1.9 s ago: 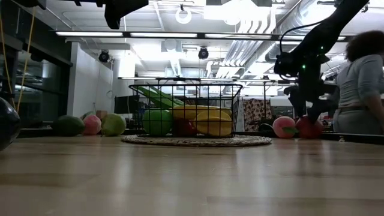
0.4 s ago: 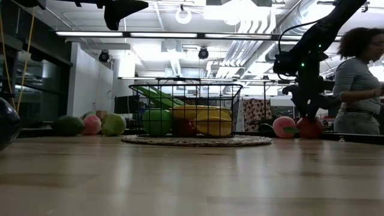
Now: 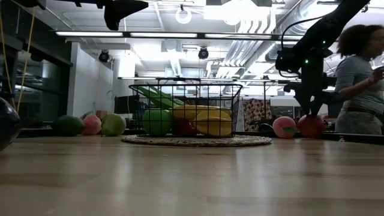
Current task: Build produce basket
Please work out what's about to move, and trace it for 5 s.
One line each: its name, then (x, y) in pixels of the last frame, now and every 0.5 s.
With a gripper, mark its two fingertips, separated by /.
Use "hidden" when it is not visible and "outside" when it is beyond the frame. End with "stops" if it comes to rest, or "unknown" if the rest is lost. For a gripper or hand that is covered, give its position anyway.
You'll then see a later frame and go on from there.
pink peach with leaf: (284, 127) (282, 127) (282, 127) (282, 127) (282, 127) (282, 127) (282, 127) (284, 127) (283, 127) (282, 126) (266, 88)
red pomegranate: (310, 127) (307, 127) (307, 127) (307, 127) (307, 127) (307, 127) (307, 127) (308, 127) (307, 127) (306, 127) (302, 127)
robot's left gripper: (149, 4)/outside (149, 4)/outside (149, 5)/outside (149, 5)/outside (149, 5)/outside (148, 8)/outside (147, 12)/outside (147, 12)/outside (147, 12)/outside (147, 12)/outside (148, 9)/outside
robot's right gripper: (309, 115)/(315, 117) (303, 106)/(308, 108) (274, 99)/(283, 103) (262, 74)/(277, 76) (276, 89)/(293, 88) (286, 105)/(304, 102) (276, 117)/(294, 116) (274, 123)/(293, 122) (276, 124)/(292, 122) (276, 123)/(290, 121) (263, 85)/(276, 87)

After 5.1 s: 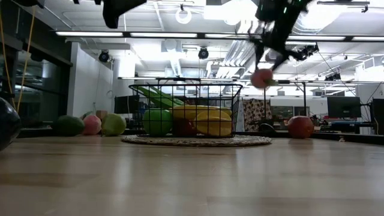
pink peach with leaf: (262, 79) (226, 20) hidden hidden hidden (217, 100) (217, 101) (218, 104) stops
robot's right gripper: (257, 71)/(269, 75) (226, 7)/(233, 22) outside outside (205, 66)/(215, 72) (210, 91)/(221, 93) (211, 91)/(224, 94) (208, 65)/(226, 73) (222, 39)/(236, 51) (242, 11)/(252, 39) outside/(243, 22)

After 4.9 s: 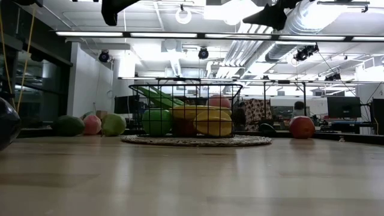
dark purple eggplant: (1, 124) (1, 124) (1, 124) (1, 124) (1, 124) (1, 124) (1, 124) (6, 124) (9, 112) (9, 93) hidden
robot's left gripper: outside outside outside outside outside (72, 46)/(38, 14) (29, 110)/outside (24, 150)/outside (31, 150)/outside (69, 67)/(27, 47) outside
robot's right gripper: outside/(244, 22) outside/(243, 22) (243, 3)/(243, 19) (243, 10)/(243, 12) (243, 11)/(243, 11) (244, 18)/(244, 18) (245, 19)/(245, 19) (247, 23)/(247, 23) (247, 24)/(247, 24) (247, 24)/(247, 24) (244, 8)/(244, 8)

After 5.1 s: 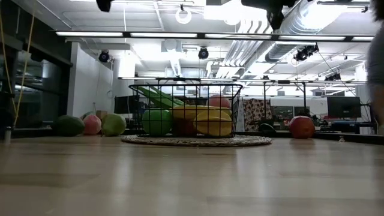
dark purple eggplant: hidden hidden hidden (163, 38) (168, 84) (164, 97) (165, 100) stops
robot's left gripper: outside outside (151, 2)/outside (176, 52)/(186, 42) (164, 103)/(179, 97) (165, 106)/(180, 100) (164, 102)/(183, 94) (176, 49)/(190, 32) (155, 7)/outside (145, 12)/outside outside
robot's right gripper: (243, 5)/(243, 5) outside outside outside outside outside outside stops

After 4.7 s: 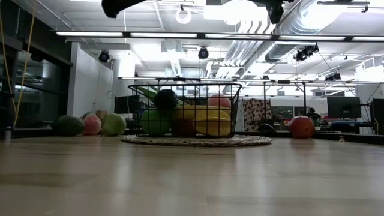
red pomegranate: (302, 127) (302, 127) (302, 127) (302, 127) (302, 127) (302, 127) (302, 127) (302, 127) (302, 127) (300, 127) (295, 122)
robot's right gripper: outside outside outside outside outside (239, 9)/(241, 13) (261, 65)/(281, 66) (280, 100)/(303, 94) (284, 114)/(308, 109) (285, 122)/(308, 115) (282, 131)/(306, 126)

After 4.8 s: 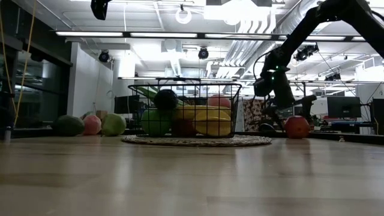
red pomegranate: (297, 127) (292, 114) (288, 102) (265, 63) (234, 34) hidden hidden hidden hidden (201, 89) (194, 94)
robot's right gripper: (285, 130)/(308, 124) (284, 131)/(308, 125) (287, 124)/(304, 118) (253, 58)/(267, 63) (230, 32)/(244, 51) outside/(198, 5) outside outside/(203, 8) (188, 59)/(203, 73) (190, 84)/(208, 95) (188, 84)/(208, 95)

